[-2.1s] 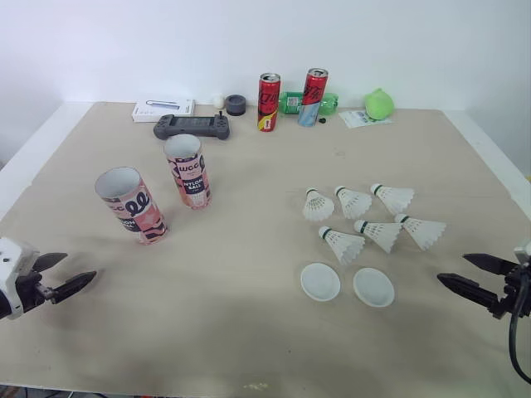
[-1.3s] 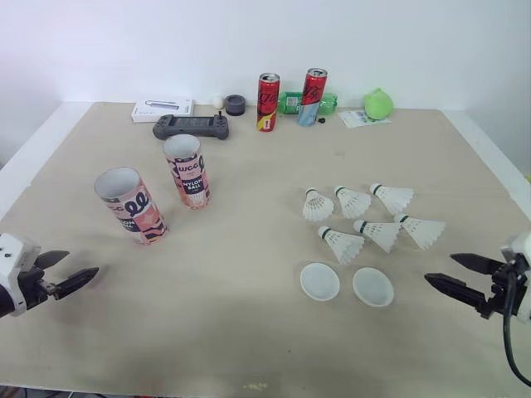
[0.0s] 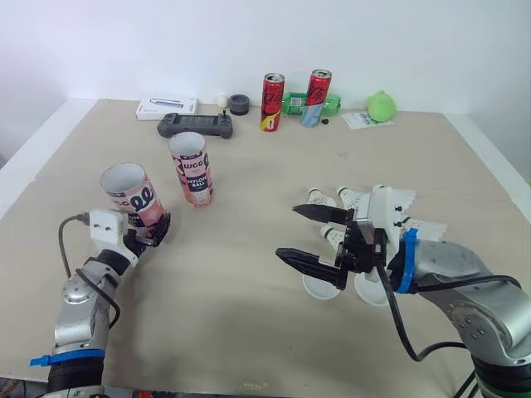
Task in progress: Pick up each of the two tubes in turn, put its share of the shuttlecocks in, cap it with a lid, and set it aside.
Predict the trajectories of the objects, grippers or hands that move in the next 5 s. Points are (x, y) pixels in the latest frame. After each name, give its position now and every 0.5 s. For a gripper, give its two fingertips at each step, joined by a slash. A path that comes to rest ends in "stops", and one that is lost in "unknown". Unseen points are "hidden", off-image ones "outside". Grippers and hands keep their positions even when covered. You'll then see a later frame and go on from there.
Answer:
pink shuttlecock tube: (135, 201) (133, 200) (130, 200) (131, 202) (149, 215) (174, 230) (179, 228) (185, 222) (191, 219) (196, 220) (203, 219)
white shuttlecock: (342, 244) (342, 244) (342, 244) (342, 244) (342, 244) (342, 244) (330, 234) (302, 209) (231, 217) hidden hidden
left gripper: (127, 207)/(169, 213) (127, 204)/(169, 209) (127, 206)/(167, 211) (125, 208)/(160, 213) (134, 219)/(156, 210) (155, 232)/(160, 200) (161, 232)/(165, 201) (168, 230)/(168, 201) (174, 230)/(172, 202) (179, 231)/(176, 204) (185, 230)/(182, 204)
right gripper: (275, 251)/(292, 209) (271, 252)/(289, 209) (270, 254)/(288, 211) (275, 260)/(294, 221) (297, 268)/(324, 239) (316, 262)/(352, 246) (310, 244)/(337, 235) (295, 223)/(304, 220) (230, 231)/(239, 225) (250, 231)/(271, 213) (283, 216)/(311, 203)

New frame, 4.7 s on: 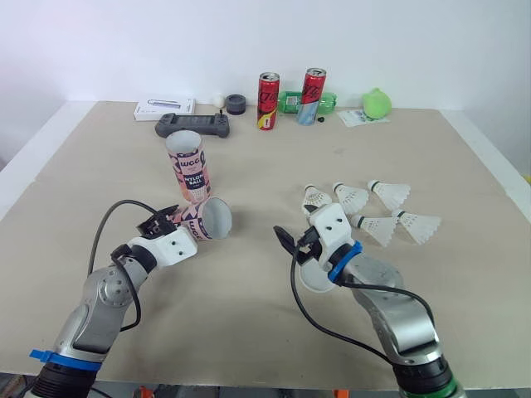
pink shuttlecock tube: (199, 220) (205, 218) (206, 217) (207, 215) (212, 214) (222, 213) (232, 213) (231, 214) (234, 210) (236, 207) (241, 207)
white shuttlecock: (318, 205) (318, 205) (315, 194) (256, 201) hidden hidden (235, 213) (235, 214) hidden hidden hidden
white shuttlecock: (377, 229) (377, 229) (377, 229) (377, 229) (380, 228) (381, 228) (381, 228) (381, 221) (318, 206) (262, 203) (254, 204)
left gripper: (181, 231)/(178, 205) (187, 230)/(184, 203) (187, 230)/(184, 203) (189, 228)/(184, 202) (194, 227)/(190, 202) (204, 227)/(201, 201) (215, 227)/(213, 201) (215, 228)/(212, 202) (218, 225)/(214, 199) (220, 223)/(216, 197) (227, 222)/(221, 197)
right gripper: (274, 226)/(304, 206) (290, 209)/(315, 201) (305, 199)/(313, 196) (251, 213)/(257, 209) (293, 226)/(316, 213) (342, 235)/(381, 223) (372, 235)/(410, 233) (367, 227)/(383, 226) (313, 218)/(321, 215) (260, 225)/(266, 212) (262, 207)/(265, 196)

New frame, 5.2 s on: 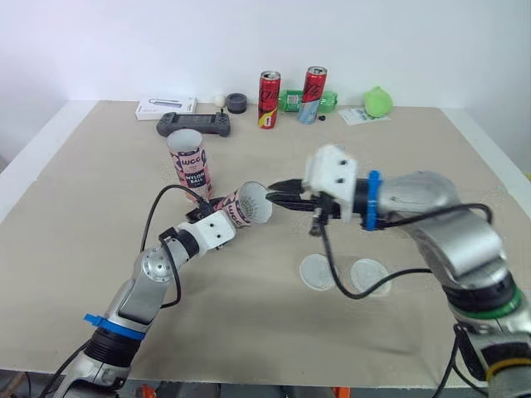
pink shuttlecock tube: (243, 206) (245, 206) (250, 206) (248, 202) (248, 203) (252, 212) (256, 219) (260, 219) stops
white shuttlecock: (251, 204) hidden (259, 205) (250, 192) (247, 188) (251, 198) (255, 207) (259, 207) hidden hidden hidden
white round lid: (319, 273) (319, 273) (319, 273) (319, 273) (319, 263) (319, 238) (310, 213) (270, 186) (267, 192) (264, 198) (263, 199)
left gripper: (230, 221)/(223, 197) (231, 221)/(224, 197) (236, 222)/(227, 198) (234, 215)/(257, 213) (234, 214)/(275, 225) (237, 222)/(277, 234) (240, 228)/(278, 240) (243, 227)/(280, 240) stops
right gripper: (265, 197)/(268, 187) (243, 206)/(245, 201) (251, 199)/(252, 194) (293, 244)/(294, 216) (317, 259)/(319, 224) (314, 227)/(316, 209) (302, 197)/(305, 192) (259, 169)/(259, 163) (255, 176)/(255, 170) (252, 183)/(252, 178) (251, 188)/(251, 182)

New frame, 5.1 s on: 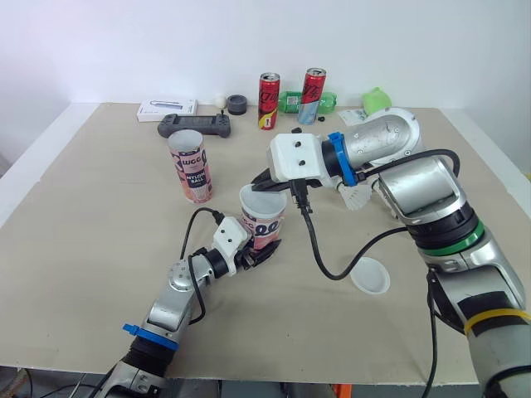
right gripper: (251, 189)/(251, 182) (251, 187)/(251, 180) (251, 185)/(251, 179) (251, 185)/(250, 175) (253, 192)/(247, 165) (254, 199)/(244, 155) (251, 182)/(247, 163) (252, 199)/(252, 193) (245, 202)/(245, 197) stops

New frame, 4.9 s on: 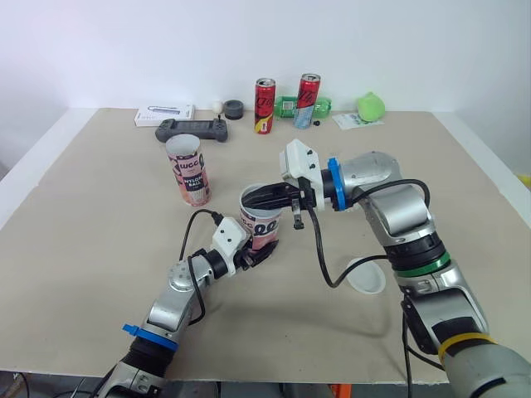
pink shuttlecock tube: (261, 219) (263, 217) (260, 222) (251, 215) (239, 204) (226, 193) (223, 189) (221, 186) (220, 186) (373, 178) (519, 221)
pink shuttlecock tube: (190, 167) (190, 167) (187, 167) (184, 166) (182, 165) (179, 165) (178, 166) (177, 166) (177, 166) (185, 164) (184, 166)
white round lid: (261, 201) (264, 200) (260, 202) (251, 195) (238, 183) (223, 169) (221, 166) (220, 163) (218, 163) (282, 135) hidden
left gripper: (243, 228)/(279, 240) (245, 227)/(280, 240) (245, 232)/(280, 250) (219, 228)/(242, 254) (212, 227)/(230, 257) (212, 228)/(230, 257) (210, 229)/(229, 258) (208, 230)/(228, 257) (207, 226)/(228, 253) (251, 191)/(274, 219) (320, 196)/(339, 230)
right gripper: (241, 204)/(242, 199) (249, 189)/(250, 184) (300, 215)/(314, 180) (259, 241)/(279, 212) (241, 244)/(261, 221) (234, 236)/(250, 217) (223, 226)/(243, 205) (214, 218)/(238, 196) (213, 218)/(235, 199) (344, 206)/(373, 197) (480, 234)/(512, 230)

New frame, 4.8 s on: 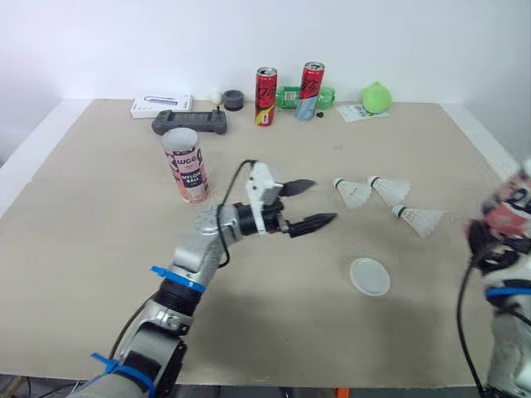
pink shuttlecock tube: (516, 203) (523, 249) (524, 258) (526, 267) (529, 272) (529, 271) (528, 269) (526, 266) (526, 267) (526, 267) hidden
pink shuttlecock tube: (186, 165) (182, 167) (187, 166) (192, 164) (196, 162) (193, 162) (198, 168) (215, 190) (224, 203) (226, 200) (226, 191)
white shuttlecock: (419, 220) (413, 203) (420, 206) (427, 209) (433, 210) (431, 209) stops
left gripper: (316, 182)/(338, 215) (326, 216)/(341, 254) (257, 204)/(282, 228) (187, 192)/(222, 201) (182, 178)/(216, 184) (182, 171)/(218, 174) (187, 177)/(222, 181) (202, 198)/(241, 207) (211, 212)/(249, 224) (214, 210)/(250, 222) (211, 191)/(242, 210)
right gripper: (473, 221)/(506, 217) (491, 252)/(521, 249) (387, 239)/(415, 223) (284, 226)/(309, 197) (259, 227)/(281, 197) (271, 217)/(297, 191) (297, 210)/(327, 188) (296, 231)/(321, 203) (282, 241)/(305, 210) (281, 240)/(303, 209) (349, 223)/(378, 206)

